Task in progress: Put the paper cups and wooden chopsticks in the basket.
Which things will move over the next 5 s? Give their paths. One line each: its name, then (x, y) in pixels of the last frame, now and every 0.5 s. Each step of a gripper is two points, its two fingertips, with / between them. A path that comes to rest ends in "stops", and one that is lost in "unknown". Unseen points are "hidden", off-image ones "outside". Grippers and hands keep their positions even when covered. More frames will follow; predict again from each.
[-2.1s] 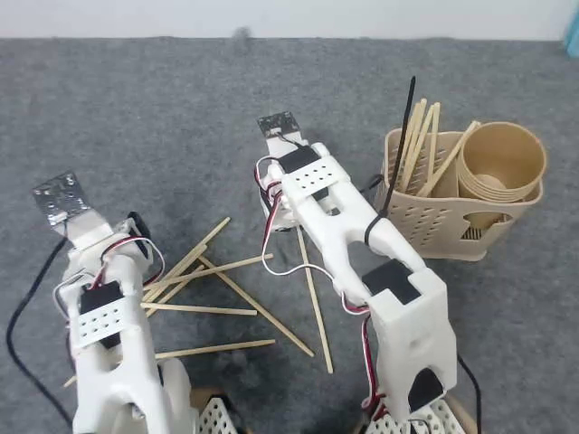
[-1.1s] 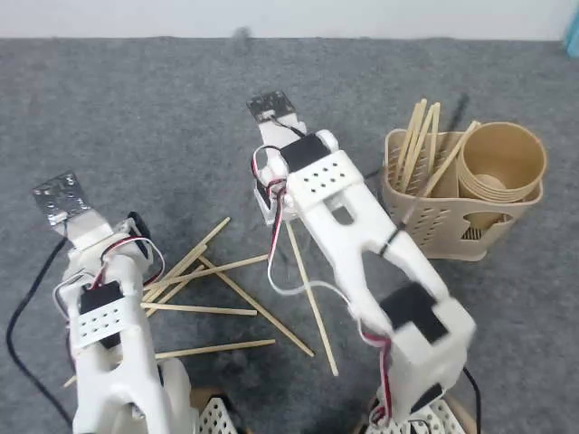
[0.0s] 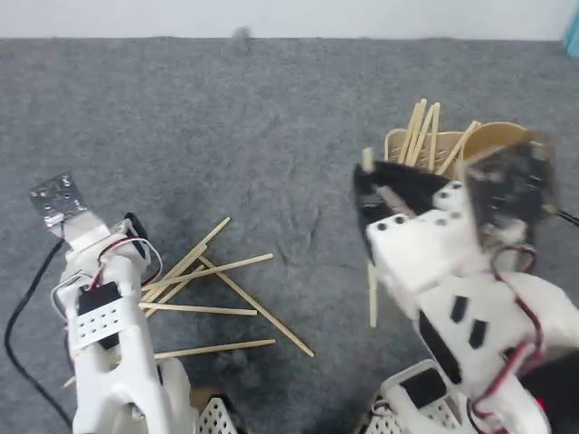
wooden chopstick: (370, 238) (402, 228) (431, 139) (439, 124) (431, 153) (429, 161) (433, 157) stops
left gripper: (120, 238)/(130, 234) (119, 238)/(129, 234) (120, 238)/(130, 234) (120, 238)/(130, 234) (120, 238)/(130, 234) (120, 238)/(130, 234) (120, 238)/(130, 234) (122, 239)/(132, 236) (124, 241)/(134, 237) (165, 234)/(182, 237) (190, 226)/(213, 235)
right gripper: (359, 167)/(375, 164) (409, 171)/(425, 172) (450, 91)/(466, 93) (455, 77)/(469, 78) (433, 118)/(445, 120) (413, 154)/(435, 153) (395, 181)/(435, 175) (342, 229)/(367, 222) (289, 277)/(299, 270) (293, 280)/(302, 274) (295, 280)/(304, 274)

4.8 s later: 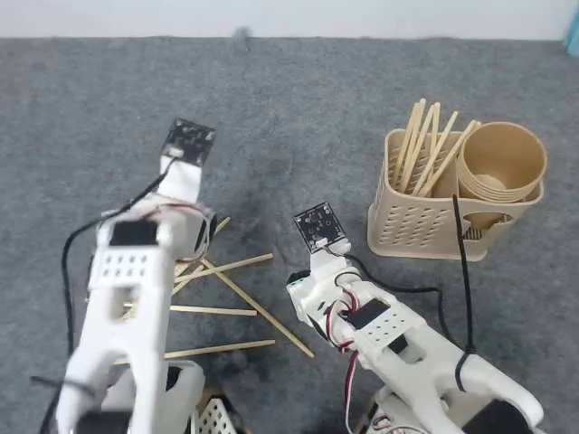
wooden chopstick: (171, 273) (171, 273) (171, 273) (166, 256) (168, 216) (172, 152) (173, 118) (268, 60) (321, 80) (357, 121) (394, 163)
left gripper: (183, 230)/(206, 237) (201, 221)/(223, 232) (214, 223)/(223, 231) (205, 199)/(213, 204) (188, 152)/(197, 154) (157, 96)/(167, 95) (144, 89)/(157, 87) (224, 18)/(241, 17) (286, 35)/(302, 36) (338, 80)/(351, 82) (391, 124)/(400, 128)

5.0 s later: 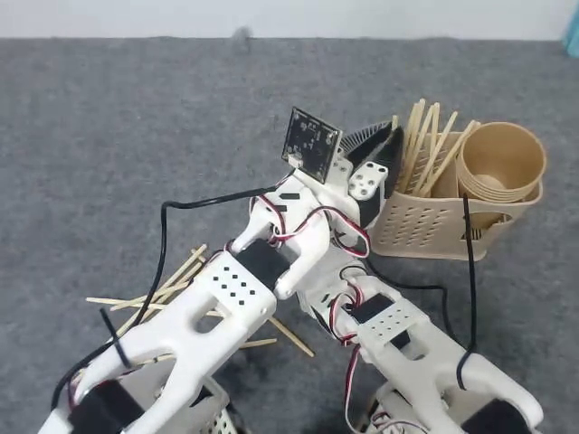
wooden chopstick: (192, 282) (192, 282) (192, 282) (192, 282) (192, 282) (192, 282) (192, 282) (194, 286) (199, 293) (191, 282) (185, 259)
left gripper: (391, 124)/(400, 128) (281, 101)/(320, 105) (181, 174)/(216, 176) (170, 258)/(198, 264) (181, 271)/(206, 280) (204, 257)/(227, 271) (242, 258)/(260, 276) (258, 254)/(271, 272) (258, 253)/(264, 260) (239, 231)/(246, 236) (205, 193)/(214, 197)
right gripper: (299, 274)/(308, 268) (299, 274)/(308, 268) (299, 274)/(308, 268) (299, 274)/(308, 268) (300, 273)/(309, 267) (313, 268)/(322, 262) (328, 261)/(338, 257) stops

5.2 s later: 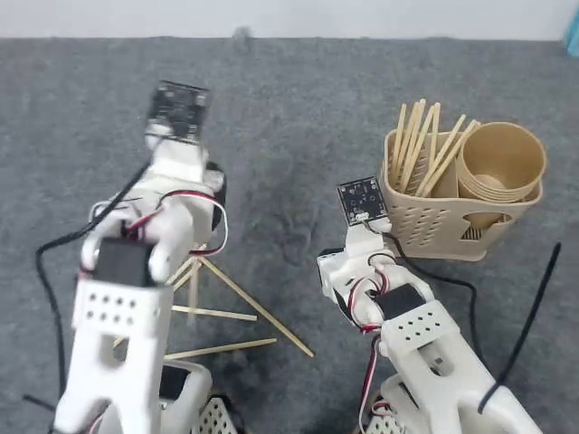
wooden chopstick: (195, 242) (252, 110) (346, 80) (392, 119) (405, 152) (410, 156) stops
left gripper: (195, 172)/(205, 174) (214, 58)/(226, 57) (294, 30)/(311, 30) (375, 62)/(388, 63) (405, 106)/(417, 109) (376, 99)/(404, 106) (208, 133)/(242, 135) (152, 222)/(182, 225) (175, 252)/(199, 258) (186, 257)/(209, 266) (193, 252)/(207, 260)

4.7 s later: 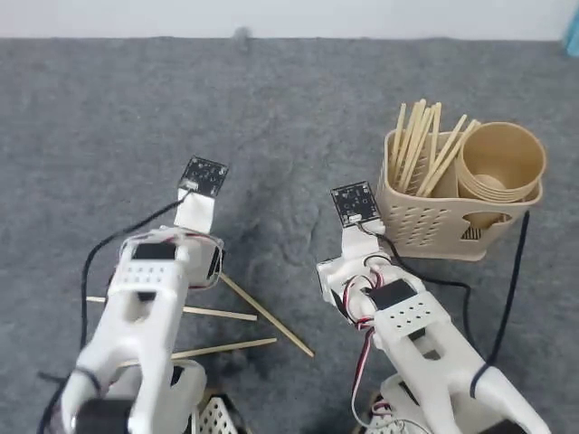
wooden chopstick: (143, 307) (143, 307) (145, 274) (147, 242) (158, 207) (206, 167) (254, 126) (307, 111) (365, 132) (413, 150) (421, 156)
wooden chopstick: (171, 308) (171, 308) (164, 323) (157, 337) (152, 346) (150, 332) (148, 317) (147, 308) stops
wooden chopstick: (134, 325) (134, 325) (147, 334) (161, 342) (172, 349) stops
wooden chopstick: (187, 354) (187, 354) (191, 360) (195, 367) (198, 373) stops
left gripper: (190, 257)/(213, 267) (194, 249)/(204, 255) (173, 212)/(183, 216) (153, 176)/(162, 177) (142, 140)/(153, 140) (176, 108)/(190, 109) (210, 77)/(227, 78) (263, 67)/(281, 69) (347, 89)/(360, 91) (413, 110)/(426, 114) (377, 111)/(400, 119)

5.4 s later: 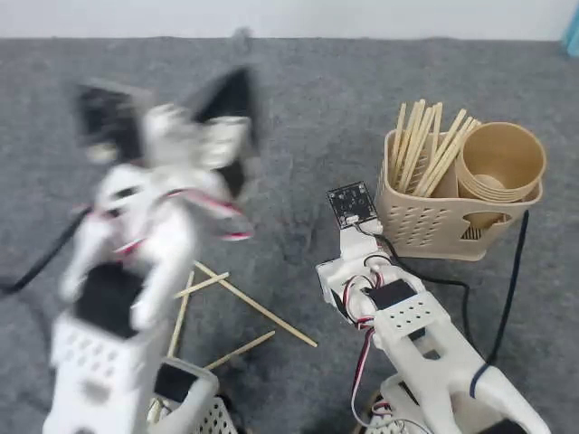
wooden chopstick: (147, 308) (147, 308) (147, 308) (147, 308) (149, 312) (155, 322) (157, 312) (159, 279) (158, 252) (149, 211) (138, 137)
left gripper: (237, 70)/(249, 68) (143, 219)/(154, 215) (194, 274)/(211, 280) (207, 281)/(232, 301) (208, 278)/(234, 302) (208, 278)/(218, 288) (199, 251)/(207, 256) (179, 208)/(189, 210) (144, 173)/(155, 172) (105, 145)/(116, 142) (75, 93)/(90, 89)

